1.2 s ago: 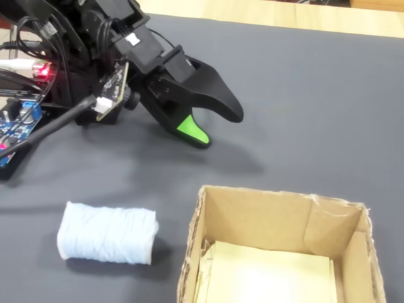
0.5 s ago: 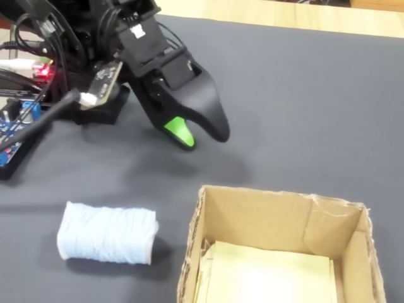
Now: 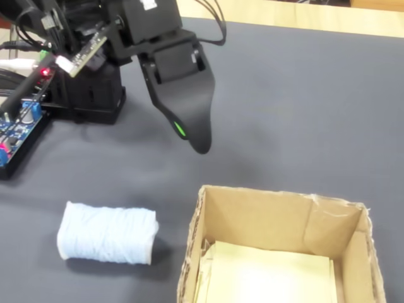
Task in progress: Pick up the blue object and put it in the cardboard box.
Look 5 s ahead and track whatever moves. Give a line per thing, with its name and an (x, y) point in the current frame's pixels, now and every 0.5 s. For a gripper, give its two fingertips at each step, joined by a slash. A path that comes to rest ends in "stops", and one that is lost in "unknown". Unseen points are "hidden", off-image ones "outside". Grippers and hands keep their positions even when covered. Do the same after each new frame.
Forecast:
light blue yarn spool: (107, 234) (107, 234) (107, 234) (109, 229) (112, 219) (116, 209) (162, 175) (251, 151) (270, 224) (244, 268) (244, 268)
black robot gripper: (186, 138)/(203, 150) (163, 156)/(172, 184) (139, 189)/(144, 228) (128, 212)/(130, 252) (133, 206)/(137, 239) (139, 201)/(144, 225) (182, 165)/(196, 178) (264, 140)/(292, 139) (285, 186)/(326, 169) (314, 136)/(356, 92) (273, 118)/(311, 78)

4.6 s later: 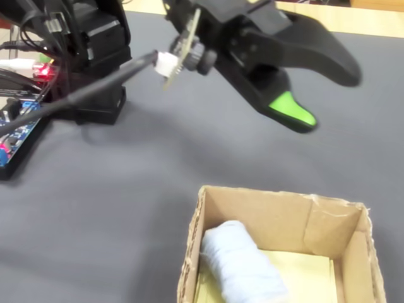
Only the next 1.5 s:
black robot gripper: (313, 127)/(355, 82) (263, 116)/(300, 77) (225, 128)/(260, 95) (217, 131)/(251, 98)

